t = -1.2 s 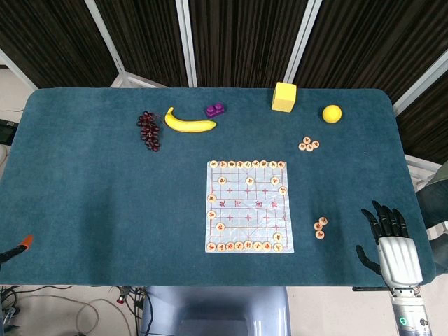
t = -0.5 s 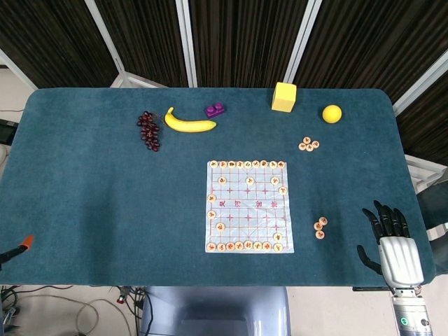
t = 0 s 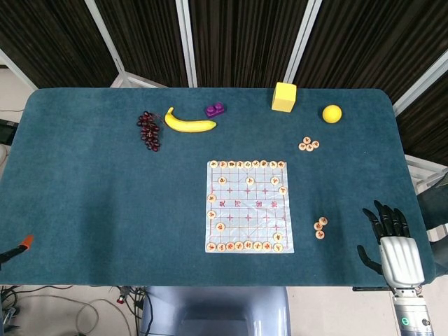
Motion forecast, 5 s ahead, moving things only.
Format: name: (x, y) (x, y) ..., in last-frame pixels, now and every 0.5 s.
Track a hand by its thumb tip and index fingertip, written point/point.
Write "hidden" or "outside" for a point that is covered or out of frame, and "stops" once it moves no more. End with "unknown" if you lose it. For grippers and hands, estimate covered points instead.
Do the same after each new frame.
right robot hand: (359, 246)/(364, 209) (350, 240)/(351, 204) (322, 217)/(317, 182) (292, 205)/(288, 175) (286, 201)/(282, 178) (284, 199)/(282, 180) (282, 197)/(281, 183) (282, 197)/(281, 184) (283, 196)/(282, 185) (283, 195)/(283, 186) (283, 192)/(282, 181)

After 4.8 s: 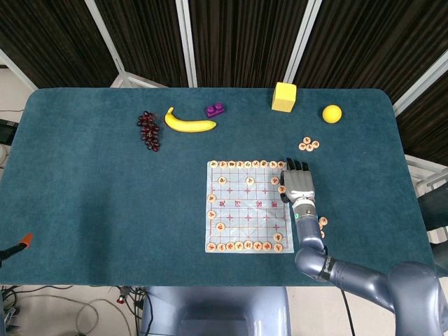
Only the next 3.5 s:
right robot hand: (282, 195)/(281, 184) (283, 187)/(283, 176) (284, 187)/(284, 176) (283, 187)/(283, 176) (284, 187)/(283, 174) (293, 187)/(292, 167) (332, 203)/(334, 167) (368, 247)/(372, 207)

